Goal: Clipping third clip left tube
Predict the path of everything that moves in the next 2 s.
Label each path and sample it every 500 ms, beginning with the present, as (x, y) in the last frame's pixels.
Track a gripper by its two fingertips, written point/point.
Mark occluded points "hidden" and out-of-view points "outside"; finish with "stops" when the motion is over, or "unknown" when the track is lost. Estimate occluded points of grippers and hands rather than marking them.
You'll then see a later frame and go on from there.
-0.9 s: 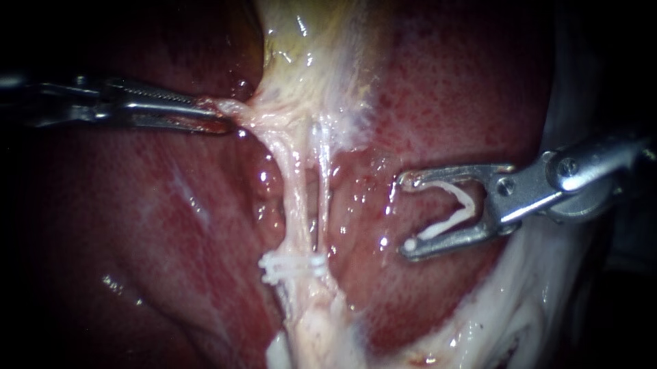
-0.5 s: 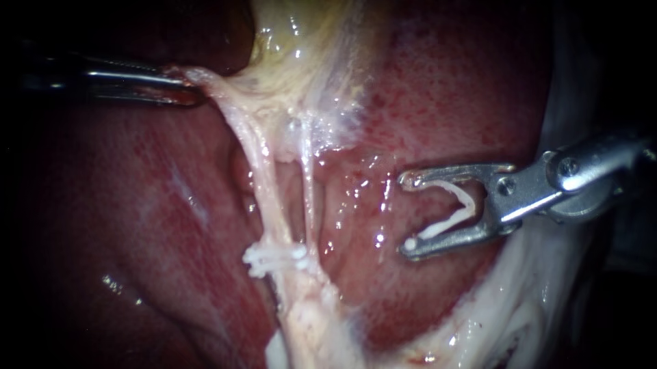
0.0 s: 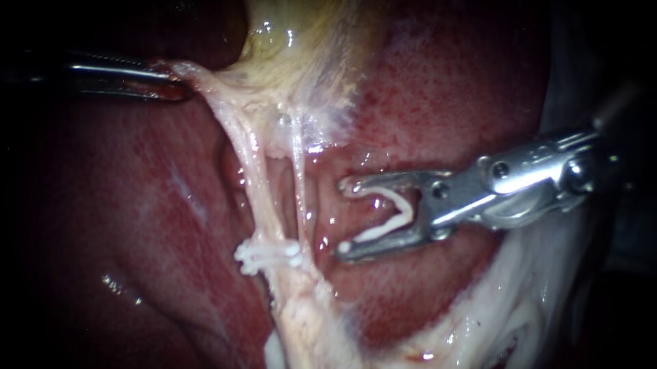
white V-shaped surgical clip: (378, 217) (331, 214) (300, 211) (280, 207) (260, 203)
right gripper: (342, 186)/(338, 255) (302, 187)/(292, 246) (272, 189)/(261, 237) (249, 192)/(240, 229) (225, 196)/(219, 221)

